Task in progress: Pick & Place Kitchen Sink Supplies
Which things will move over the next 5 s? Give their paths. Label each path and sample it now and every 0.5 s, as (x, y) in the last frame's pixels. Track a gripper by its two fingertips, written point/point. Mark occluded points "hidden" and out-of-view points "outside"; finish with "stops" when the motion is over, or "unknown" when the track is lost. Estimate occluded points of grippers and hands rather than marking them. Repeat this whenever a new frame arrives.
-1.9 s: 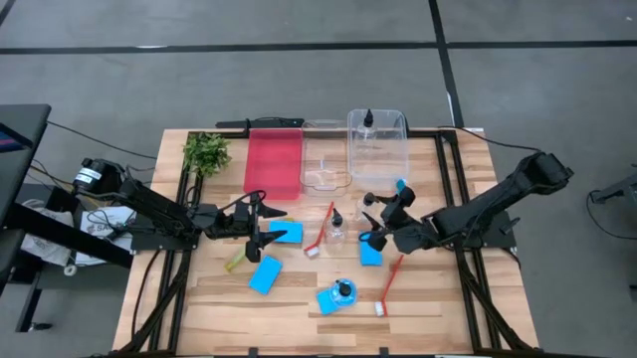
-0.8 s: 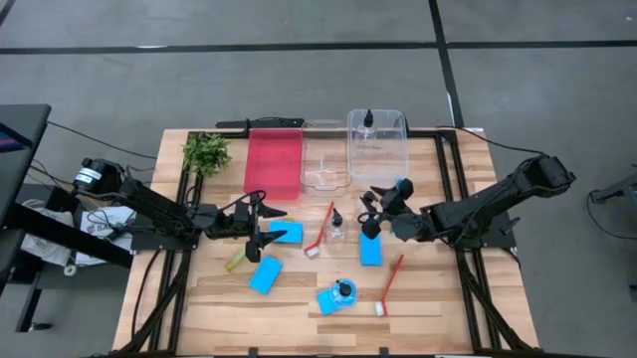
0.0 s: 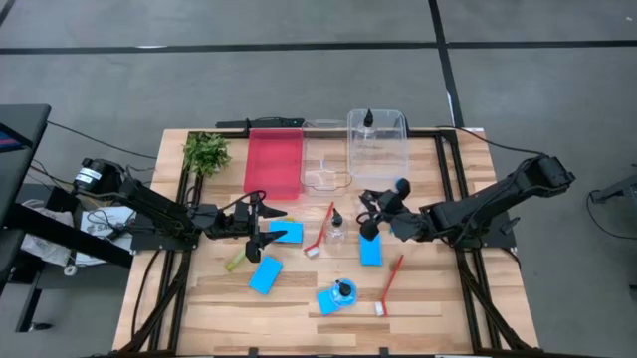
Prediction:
clear soap dispenser with black pump: (366, 208) (364, 203) (366, 189) (368, 175) (378, 153) (385, 145) (382, 147) (380, 150) (376, 154) stops
right gripper: (364, 190)/(359, 197) (359, 186)/(353, 195) (362, 170)/(356, 178) (366, 153)/(359, 161) (378, 129)/(371, 135) (388, 123)/(380, 128) (384, 126)/(376, 132) (381, 129)/(373, 135) (377, 133)/(369, 139) stops

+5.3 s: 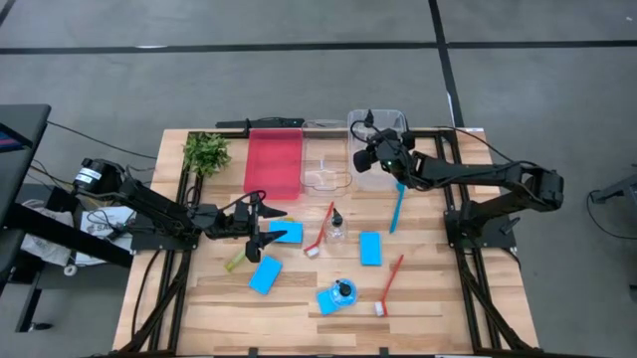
right gripper: (378, 132)/(367, 141) (379, 132)/(364, 143) (380, 131)/(363, 143) (381, 130)/(365, 142) (379, 142)/(364, 153) (374, 202)/(368, 220) (383, 244)/(384, 265) (373, 259)/(375, 280) (364, 270)/(366, 291) (356, 273)/(359, 294) (350, 274)/(353, 295)

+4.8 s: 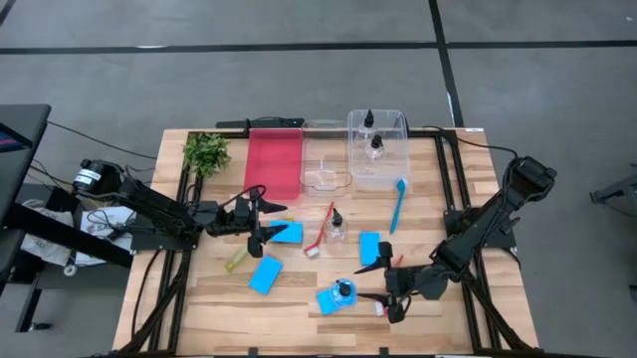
right gripper: (353, 273)/(356, 294) (345, 274)/(348, 295) (343, 275)/(347, 296) (342, 276)/(346, 297) (334, 275)/(338, 296) (334, 276)/(338, 298) (333, 280)/(337, 295) (333, 282)/(336, 293) (333, 282)/(336, 292) (334, 282)/(337, 291) (340, 273)/(343, 283)

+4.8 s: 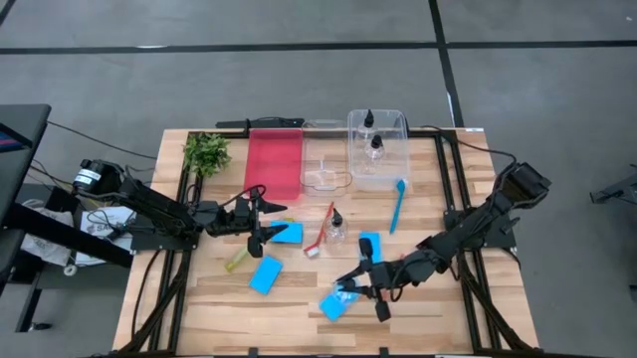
clear soap dispenser with black pump: (346, 290) (352, 277) (362, 251) (369, 225) (374, 202) (378, 178) (382, 161) (386, 153) stops
right gripper: (335, 280)/(338, 289) (347, 263)/(349, 273) (364, 230)/(366, 242) (373, 200)/(374, 211) (379, 177)/(378, 187) (380, 154)/(377, 163) (385, 135)/(380, 142) (389, 127)/(384, 134) (391, 121)/(384, 128) stops

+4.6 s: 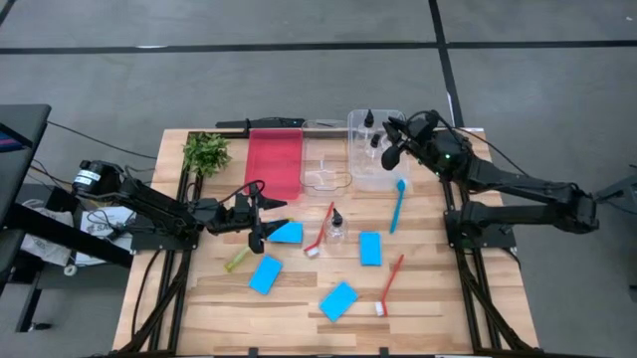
clear soap dispenser with black pump: (388, 149) (388, 156) (387, 162) (387, 167) stops
left gripper: (288, 203)/(289, 221) (288, 203)/(289, 221) (288, 203)/(289, 221) (289, 205)/(290, 223) (295, 213)/(295, 232) (301, 222)/(300, 242) (315, 225)/(314, 244) (305, 224)/(304, 242) (284, 214)/(285, 231) stops
right gripper: (389, 117)/(382, 123) (391, 120)/(384, 125) (393, 122)/(385, 127) (393, 130)/(385, 134) (384, 160)/(378, 165) (374, 190)/(372, 195) (374, 213)/(373, 218) (372, 227)/(372, 233) (364, 215)/(362, 225) (354, 210)/(349, 228) (342, 209)/(337, 229)

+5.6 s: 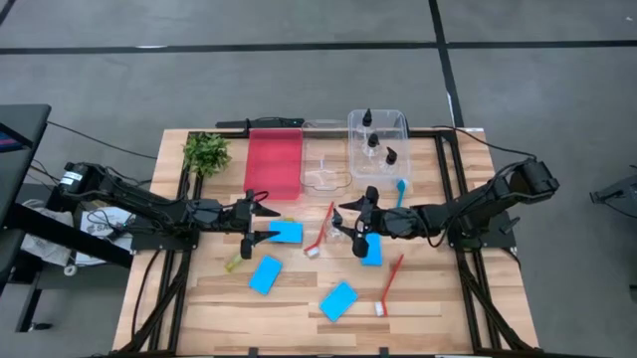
clear soap dispenser with black pump: (336, 228) (336, 228) (336, 228) (336, 228) (336, 228) (336, 226) (334, 225) (334, 225) (336, 221) (350, 205) (363, 189)
right gripper: (337, 206)/(332, 225) (336, 207)/(331, 227) (335, 204)/(331, 224) (332, 205)/(328, 225) (330, 205)/(326, 225) (330, 207)/(326, 223) (329, 210)/(326, 221) (330, 210)/(327, 221) (334, 205)/(331, 216) (352, 187)/(348, 198) (370, 169)/(365, 180)

